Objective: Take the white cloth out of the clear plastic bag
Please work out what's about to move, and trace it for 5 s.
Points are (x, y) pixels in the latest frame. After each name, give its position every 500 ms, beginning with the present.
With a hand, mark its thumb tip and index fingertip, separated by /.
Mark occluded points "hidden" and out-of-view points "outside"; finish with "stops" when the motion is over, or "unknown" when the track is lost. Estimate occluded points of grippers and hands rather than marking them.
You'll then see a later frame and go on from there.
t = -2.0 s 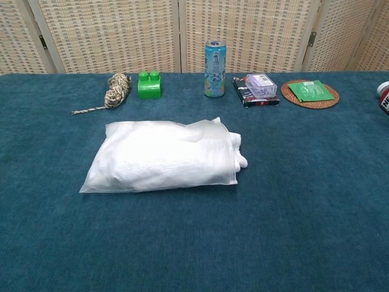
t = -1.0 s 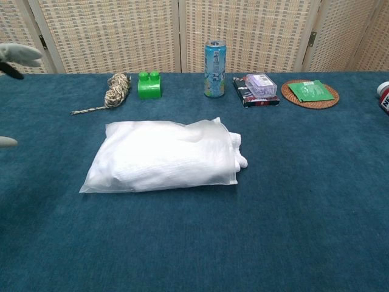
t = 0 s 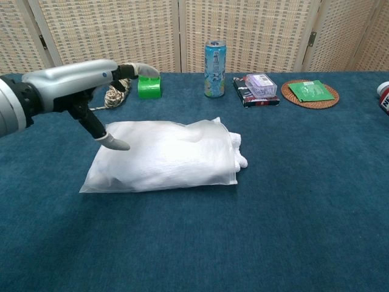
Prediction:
clear plastic bag: (163, 156) (163, 156) (163, 156) (163, 157) (163, 158) (163, 157) (162, 153) (160, 140) (158, 126) (158, 119) (155, 116)
white cloth: (168, 155) (168, 155) (168, 155) (169, 156) (169, 157) (168, 155) (166, 151) (165, 138) (163, 124) (163, 118) (159, 114)
left robot hand: (129, 148)/(159, 75) (138, 163)/(168, 100) (152, 169)/(179, 111) (154, 173)/(183, 121) (157, 177)/(186, 126) (159, 175)/(186, 123) (164, 165)/(183, 117) (163, 152)/(182, 102) (159, 140)/(183, 86) (159, 135)/(184, 79) (155, 131)/(181, 75)
right robot hand: outside outside outside outside outside outside outside outside (353, 93)/(345, 60) (309, 94)/(298, 59) (266, 93)/(255, 57)

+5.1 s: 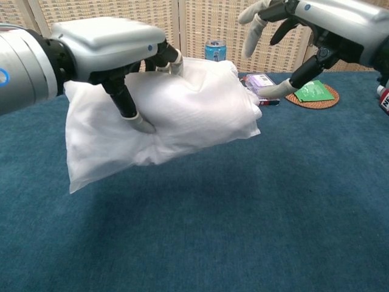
clear plastic bag: (154, 116) (153, 112) (151, 110) (150, 111) (146, 116) (147, 127) (158, 138) (184, 148) (203, 144) (209, 144) (210, 144)
white cloth: (159, 114) (157, 111) (155, 109) (154, 109) (151, 113) (153, 124) (165, 133) (192, 143) (211, 139) (217, 139) (218, 139)
left robot hand: (154, 131)/(180, 74) (154, 128)/(179, 71) (152, 127)/(178, 69) (152, 127)/(177, 70) (147, 130)/(172, 73) (137, 144)/(167, 85) (110, 163)/(156, 92) (109, 174)/(157, 107) (130, 188)/(167, 142) (156, 209)/(188, 170) (161, 214)/(188, 180)
right robot hand: (258, 93)/(247, 57) (241, 96)/(225, 59) (234, 102)/(211, 58) (225, 104)/(201, 60) (218, 104)/(200, 69) (215, 101)/(204, 76) (217, 100)/(210, 84) (247, 109)/(242, 93) (267, 111)/(263, 96) (271, 112)/(268, 98) (272, 113)/(269, 99)

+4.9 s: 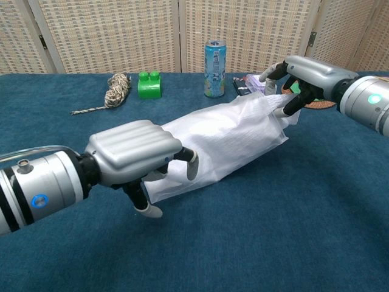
clear plastic bag: (210, 144) (210, 144) (209, 144) (209, 144) (209, 144) (209, 144) (202, 142) (177, 137) (109, 145) (111, 135) (111, 135)
white cloth: (218, 139) (218, 139) (217, 139) (217, 139) (217, 139) (217, 139) (220, 135) (229, 122) (256, 116) (259, 131) (257, 134)
left robot hand: (162, 214)/(191, 179) (156, 212)/(177, 182) (150, 210)/(167, 184) (151, 207)/(165, 184) (159, 193)/(164, 182) (161, 187)/(163, 183) (149, 180)/(151, 177) (107, 164)/(109, 161) (40, 167)/(43, 164) (26, 173)/(59, 109) outside
right robot hand: (273, 113)/(270, 99) (270, 114)/(267, 99) (269, 114)/(266, 100) (269, 115)/(265, 100) (268, 115)/(265, 100) (269, 114)/(266, 99) (275, 106)/(271, 92) (289, 82)/(288, 66) (312, 60)/(307, 46) (305, 78)/(300, 30) (383, 76)/(376, 30)

